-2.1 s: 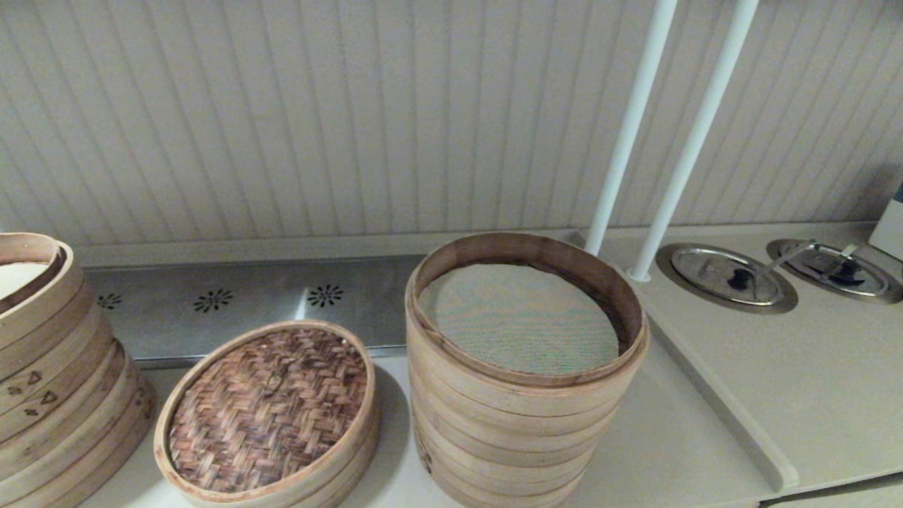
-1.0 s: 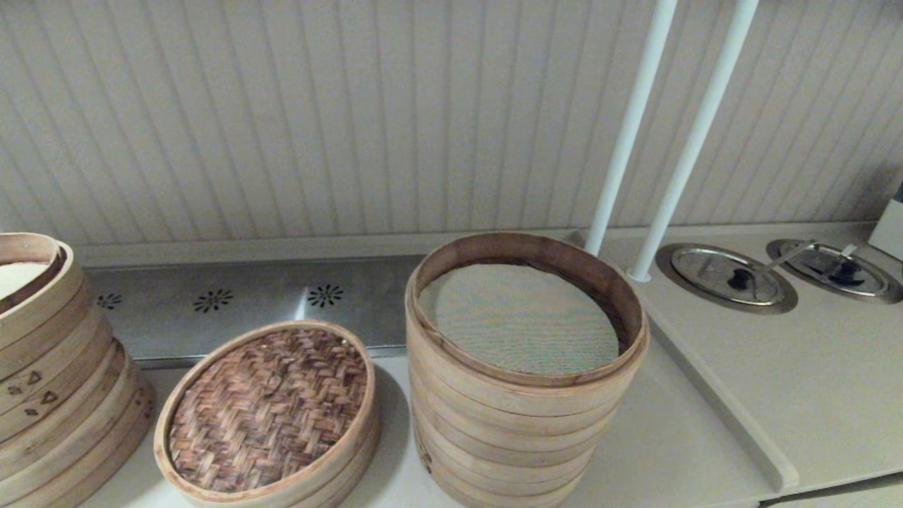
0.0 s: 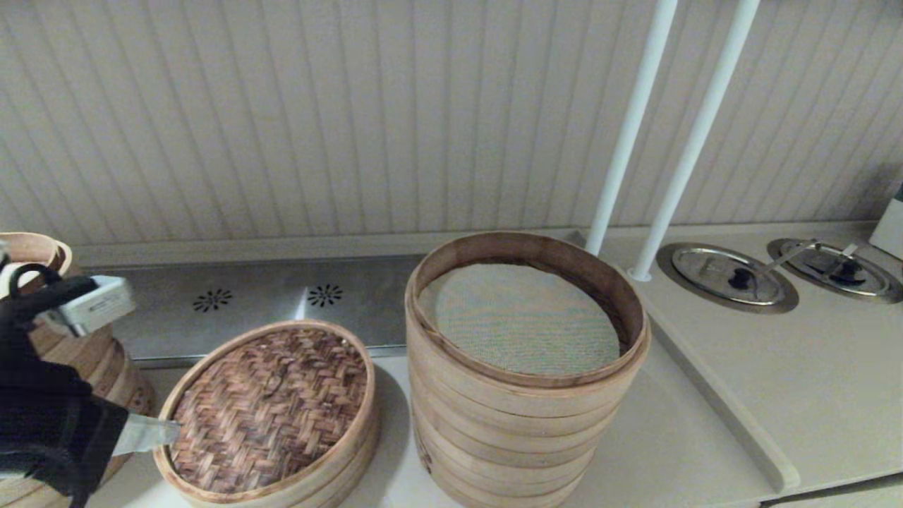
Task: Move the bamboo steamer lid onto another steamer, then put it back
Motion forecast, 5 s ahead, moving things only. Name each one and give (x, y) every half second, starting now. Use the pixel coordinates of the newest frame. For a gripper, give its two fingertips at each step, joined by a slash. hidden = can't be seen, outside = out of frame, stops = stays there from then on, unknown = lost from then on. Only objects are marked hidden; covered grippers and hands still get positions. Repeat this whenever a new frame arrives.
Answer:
woven bamboo steamer lid: (267, 416) (267, 416) (267, 416) (267, 416) (267, 416) (265, 417) (261, 418) (256, 419) (253, 415) (254, 409) (248, 396)
gripper: (178, 435)/(178, 426) (252, 396)/(254, 387) (289, 386)/(293, 374) (303, 387)/(309, 373) (294, 387)/(301, 373) (286, 386)/(294, 373) (283, 386)/(288, 376) (278, 385)/(282, 377) (273, 379)/(277, 372) (270, 369)/(275, 362) (260, 352)/(263, 344)

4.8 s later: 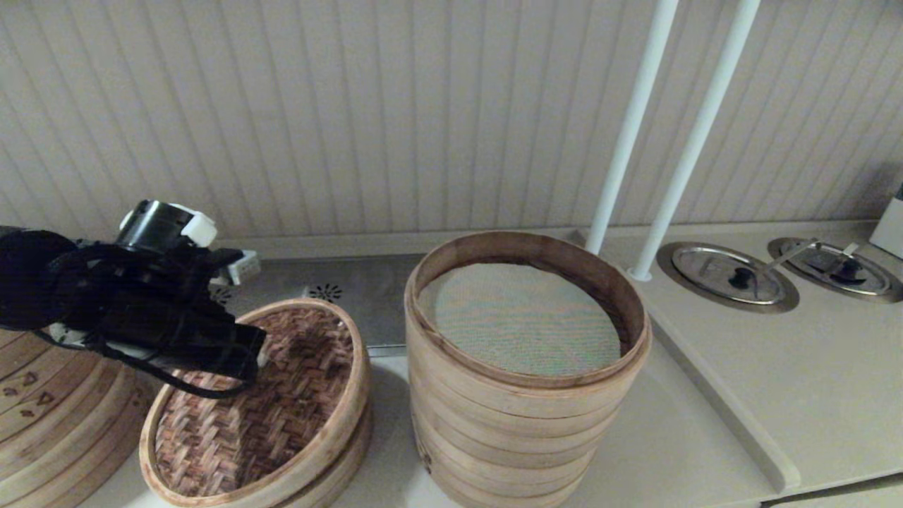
woven bamboo steamer lid: (255, 406) (237, 380) (226, 327) (215, 273) (358, 218) (464, 198) (486, 219) (499, 238) (514, 252) (526, 274) (528, 285)
gripper: (268, 363)/(272, 356) (247, 335)/(250, 328) (232, 266)/(234, 259) (217, 195)/(220, 187) (338, 150)/(341, 141) (437, 138)/(440, 130) (473, 165)/(476, 156) (492, 182)/(495, 174) (510, 195)/(513, 186) (525, 216)/(528, 207) (531, 230)/(534, 221)

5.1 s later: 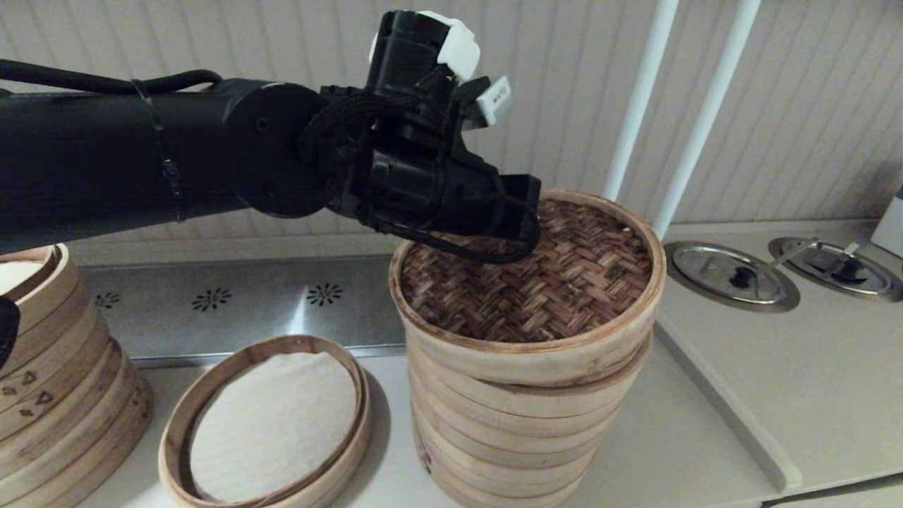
gripper: (532, 231)/(535, 223) (540, 235)/(543, 226) (549, 238)/(552, 230) (554, 239)/(557, 231) (547, 234)/(550, 225) (543, 243)/(546, 234) (543, 253)/(547, 242) (492, 241)/(495, 230) (432, 225)/(435, 215) (372, 210)/(375, 200) outside

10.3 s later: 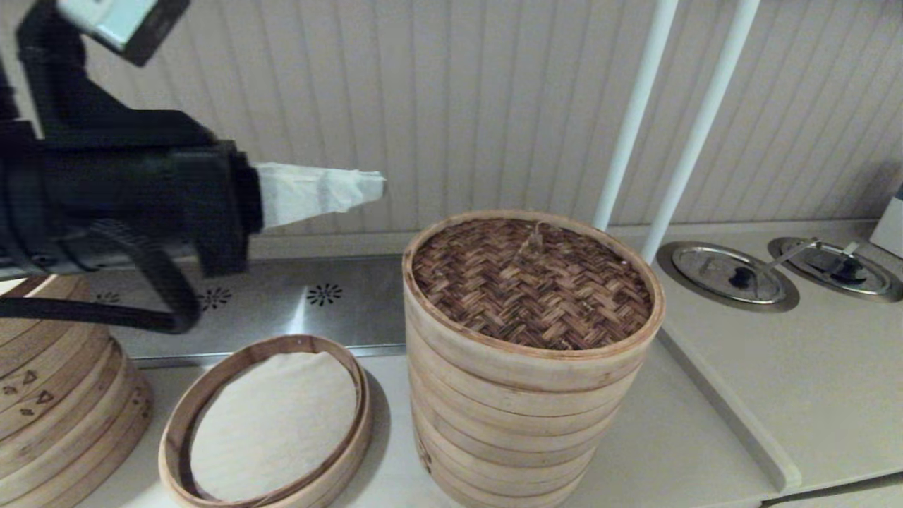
woven bamboo steamer lid: (533, 299) (533, 299) (533, 299) (533, 299) (533, 299) (533, 298) (532, 293) (501, 274) (454, 258) (378, 270) (269, 314)
gripper: (382, 189)/(384, 178) (475, 222)/(445, 200) (567, 254)/(506, 222) (570, 259)/(511, 224) (557, 255)/(516, 230) (552, 248)/(530, 233) (545, 238)/(540, 233) (512, 218)/(507, 212) (468, 197)/(464, 191) (398, 204)/(394, 197) (299, 243)/(295, 236)

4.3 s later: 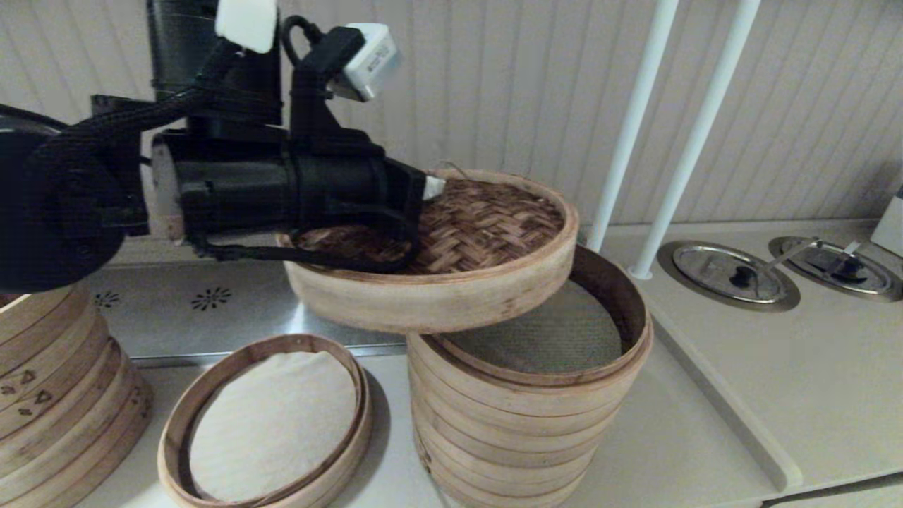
woven bamboo steamer lid: (429, 250) (320, 294) (210, 338) (174, 365) (195, 371) (221, 374) (243, 378) (259, 377) (265, 387) (262, 398) (260, 404)
gripper: (444, 186)/(440, 179) (345, 225)/(341, 218) (246, 264)/(241, 257) (211, 293)/(206, 286) (226, 306)/(220, 301) (247, 317)/(242, 312) (265, 327)/(260, 323) (280, 332)/(274, 328) (286, 343)/(281, 339) (282, 353)/(276, 349) (277, 355)/(272, 351)

